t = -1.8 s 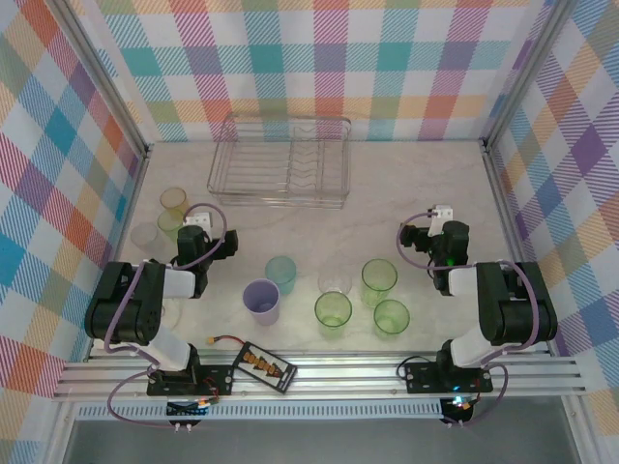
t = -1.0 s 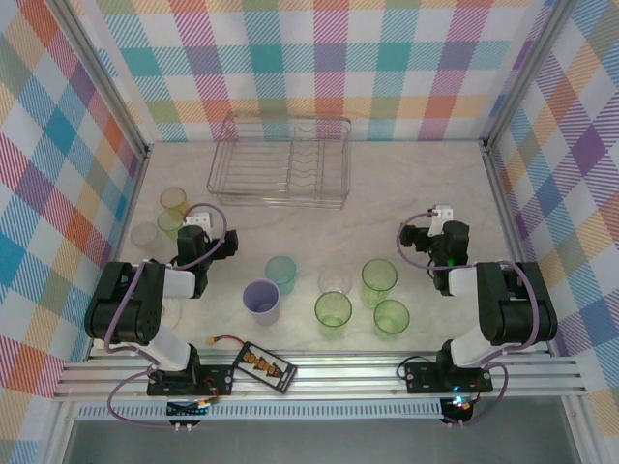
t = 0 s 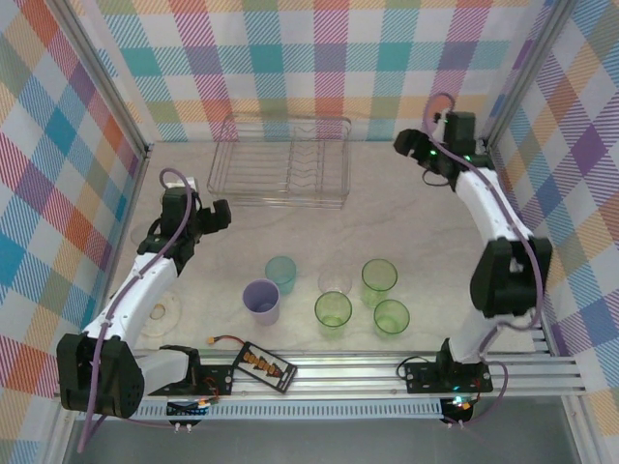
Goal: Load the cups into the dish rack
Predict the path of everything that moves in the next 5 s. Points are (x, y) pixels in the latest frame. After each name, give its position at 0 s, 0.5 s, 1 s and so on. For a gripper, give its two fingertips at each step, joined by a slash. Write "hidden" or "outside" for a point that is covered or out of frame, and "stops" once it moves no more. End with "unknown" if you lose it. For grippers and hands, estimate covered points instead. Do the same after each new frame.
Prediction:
wire dish rack: (280, 162) (280, 162) (280, 162) (284, 164) (297, 174) (316, 198) (321, 212) (323, 217) (324, 219) stops
teal cup: (280, 275) (280, 275) (280, 275) (280, 275) (280, 275) (280, 275) (280, 278) (282, 281) (284, 283) stops
robot's left gripper: (185, 214)/(221, 207) (189, 222)/(224, 215) (192, 222)/(227, 216) (194, 227)/(229, 221) (196, 234)/(230, 227) (202, 236)/(235, 227) (201, 239)/(235, 230) (201, 243)/(234, 233) (202, 244)/(235, 234) (202, 240)/(235, 229) (211, 226)/(241, 214)
robot's right gripper: (398, 142)/(419, 154) (343, 176)/(362, 183) (338, 186)/(352, 188) (347, 185)/(351, 185) (363, 190)/(363, 190) (388, 216)/(388, 216) (394, 236)/(394, 236) (396, 247)/(397, 247) (394, 254)/(410, 255) (402, 245)/(420, 247) (393, 272)/(408, 273)

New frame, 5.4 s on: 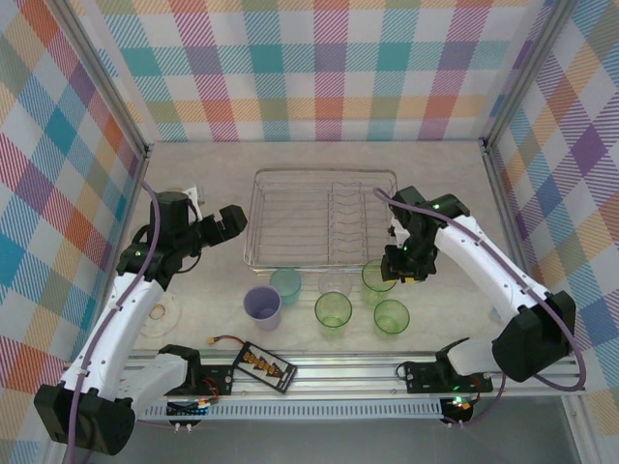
tall green cup: (377, 283) (377, 283) (377, 278) (369, 252) (352, 181) (337, 176) (333, 173) (333, 174) (327, 179) (315, 187) (287, 190)
robot's left gripper: (212, 228)/(242, 216) (213, 231)/(242, 219) (215, 235)/(245, 223) (236, 226)/(260, 214) (294, 186)/(305, 193) (311, 174)/(319, 178) (311, 171)/(317, 173) (314, 175)/(321, 179) (317, 184)/(324, 186) (283, 190)/(301, 188) (263, 191)/(286, 188)
robot's right gripper: (388, 280)/(402, 281) (390, 280)/(397, 280) (396, 278)/(397, 278) (391, 253)/(392, 253) (379, 186)/(379, 186) (360, 181)/(360, 181) (356, 179)/(356, 180) (355, 179)/(355, 179) (353, 177)/(354, 186) (371, 191)/(384, 200) (398, 229)/(415, 232)

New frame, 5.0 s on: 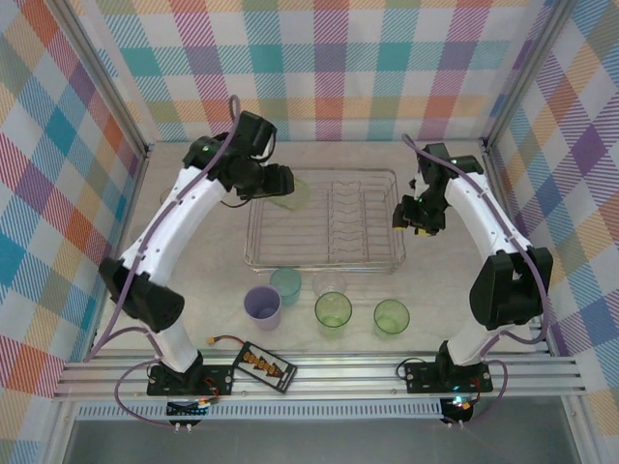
tall green cup: (287, 190) (284, 198) (281, 205) (280, 202) (278, 199) stops
robot's left gripper: (263, 191)/(286, 188) (269, 195)/(292, 195) (265, 200)/(287, 201) (261, 196)/(284, 199) (263, 193)/(284, 197) (257, 195)/(278, 197) (257, 195)/(278, 197) (254, 192)/(287, 195) (249, 186)/(284, 186) (226, 226)/(261, 220) (227, 227)/(262, 219)
robot's right gripper: (398, 228)/(415, 232) (400, 249)/(404, 249) (402, 255)/(402, 255) (404, 259)/(404, 259) (404, 259)/(404, 259) (401, 264)/(411, 263) (397, 268)/(413, 266) (398, 258)/(421, 256) (393, 261)/(413, 261) (361, 313)/(381, 310) (343, 322)/(357, 318)

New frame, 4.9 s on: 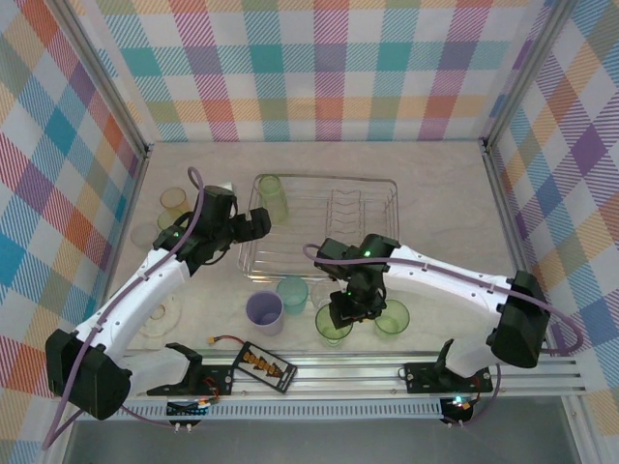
tall green cup: (334, 325) (335, 325) (339, 314) (339, 272) (321, 193) (311, 187) (311, 188) (311, 189) (304, 198) (295, 209) (285, 220)
robot's left gripper: (228, 226)/(262, 219) (226, 227)/(260, 219) (217, 231)/(252, 222) (222, 215)/(256, 207) (274, 194)/(292, 201) (290, 186)/(300, 195) (297, 189)/(302, 197) (292, 191)/(302, 203) (295, 195)/(302, 205) (283, 201)/(297, 208) (260, 210)/(283, 212)
robot's right gripper: (343, 324)/(359, 319) (347, 318)/(353, 316) (359, 319)/(359, 319) (370, 268)/(370, 268) (345, 199)/(345, 199) (340, 193)/(340, 193) (338, 193)/(338, 193) (338, 197)/(338, 197) (339, 199)/(339, 200) (342, 203)/(354, 211) (392, 217)/(417, 222)

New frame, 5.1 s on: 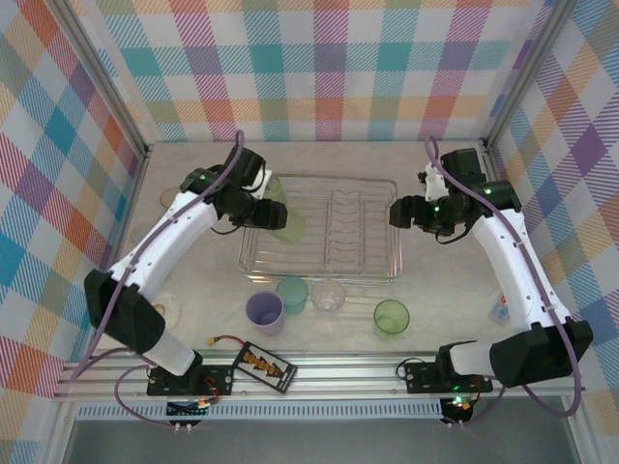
tall green cup: (283, 222) (272, 226) (269, 223) (269, 219) stops
clear cup: (328, 297) (328, 297) (328, 297) (328, 297) (328, 297) (328, 297) (328, 297) (332, 295) (336, 293) (337, 252) (326, 220)
robot's left gripper: (258, 220)/(281, 222) (246, 223)/(269, 226) (252, 216)/(274, 220) (251, 213)/(280, 219) (247, 218)/(282, 225) (233, 226)/(270, 229) (233, 239)/(268, 236) (233, 241)/(268, 236) (232, 230)/(266, 223) (280, 214)/(301, 219) (306, 215)/(316, 228)
robot's right gripper: (393, 220)/(419, 225) (393, 226)/(419, 230) (384, 230)/(407, 237) (377, 238)/(396, 245) (337, 283)/(359, 282) (340, 295)/(360, 293) (335, 301)/(349, 298) (343, 299)/(346, 298) (348, 299)/(348, 299) (358, 246)/(358, 246) (340, 224)/(340, 224)

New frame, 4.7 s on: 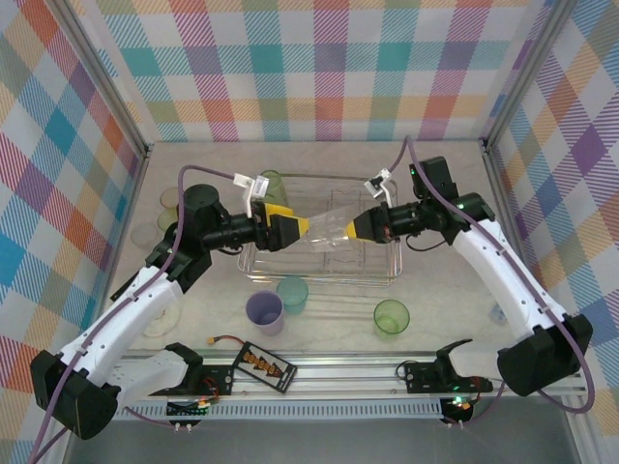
clear cup: (331, 230) (322, 214) (322, 213) (320, 214) (304, 215) (290, 228) (276, 242) (265, 247) (263, 245) stops
robot's left gripper: (294, 213)/(308, 224) (309, 217)/(319, 231) (311, 219)/(318, 229) (307, 218)/(314, 228) (286, 221)/(299, 230) (255, 231)/(276, 236) (253, 242)/(275, 245) (251, 246)/(272, 249) (252, 246)/(273, 250) (253, 243)/(273, 248) (244, 240)/(278, 251)
robot's right gripper: (347, 233)/(347, 233) (337, 221)/(337, 221) (333, 218)/(333, 219) (331, 218)/(335, 224) (350, 214)/(357, 220) (388, 227)/(402, 236) (389, 231)/(404, 239) (388, 233)/(404, 241) (387, 237)/(402, 245) (387, 239)/(403, 248) (387, 244)/(406, 253)

